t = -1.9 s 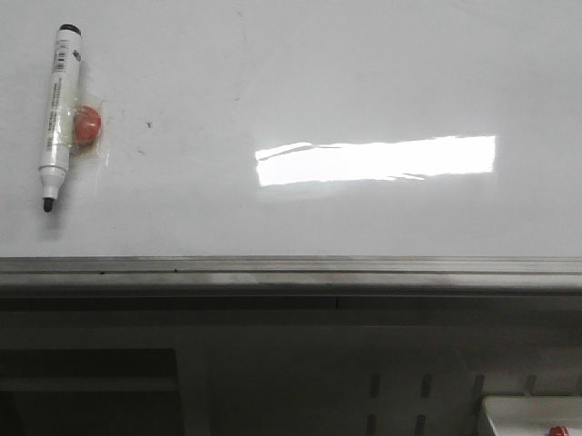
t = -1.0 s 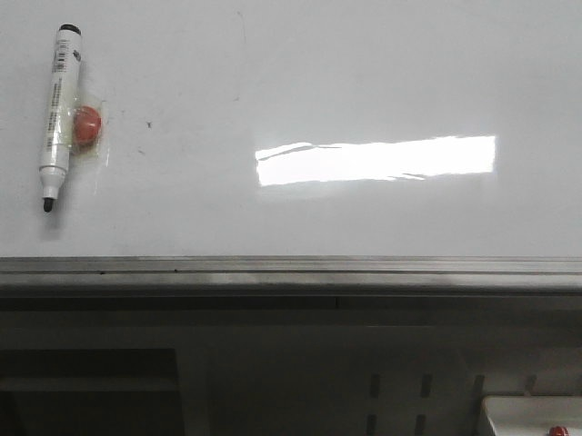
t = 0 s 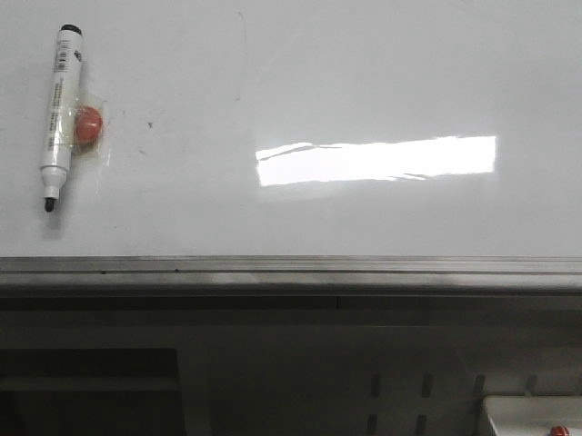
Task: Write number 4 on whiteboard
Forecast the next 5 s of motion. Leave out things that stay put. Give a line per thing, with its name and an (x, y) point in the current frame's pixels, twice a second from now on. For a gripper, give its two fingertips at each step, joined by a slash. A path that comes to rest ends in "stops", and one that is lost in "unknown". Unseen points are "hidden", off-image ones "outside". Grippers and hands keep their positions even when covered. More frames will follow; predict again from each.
white marker with taped red magnet: (60, 118) (60, 118) (60, 118) (60, 118) (60, 118) (60, 118) (67, 112) (101, 79) (135, 47) (148, 46) (149, 61)
robot's left gripper: outside outside outside outside outside outside (61, 133)/(115, 127) (93, 174)/(104, 173) (129, 107)/(136, 117) (146, 69)/(149, 88) (147, 71)/(150, 91)
robot's right gripper: outside outside outside outside outside outside outside outside (524, 48)/(530, 47) outside outside

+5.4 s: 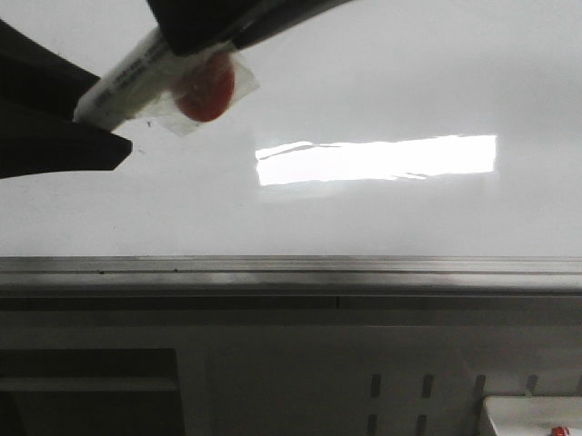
white marker with taped red magnet: (150, 73) (159, 84) hidden hidden hidden (250, 73) (245, 84) (240, 96) (223, 94) (157, 49) (105, 22)
robot's left gripper: (144, 81)/(146, 100) (147, 46)/(155, 109) outside/(31, 52) outside outside outside outside outside outside outside (113, 20)/(139, 65)
robot's right gripper: (200, 15)/(228, 17) (198, 24)/(222, 25) outside outside (179, 47)/(195, 41) (243, 55)/(258, 51) outside outside (213, 137)/(229, 129) outside outside

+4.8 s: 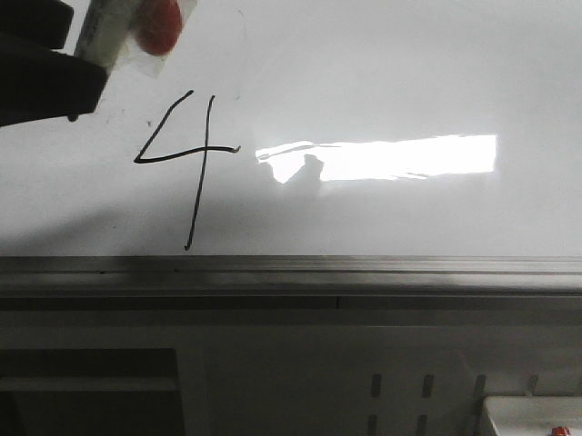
white marker with taped red magnet: (111, 20) (96, 25) (75, 53) (58, 83) (42, 112) (29, 136) stops
robot's left gripper: (87, 2)/(114, 49) (134, 54)/(142, 68) (104, 94)/(112, 103) (37, 178)/(49, 174) (50, 181)/(75, 172) (20, 133)/(72, 108) outside outside outside outside outside

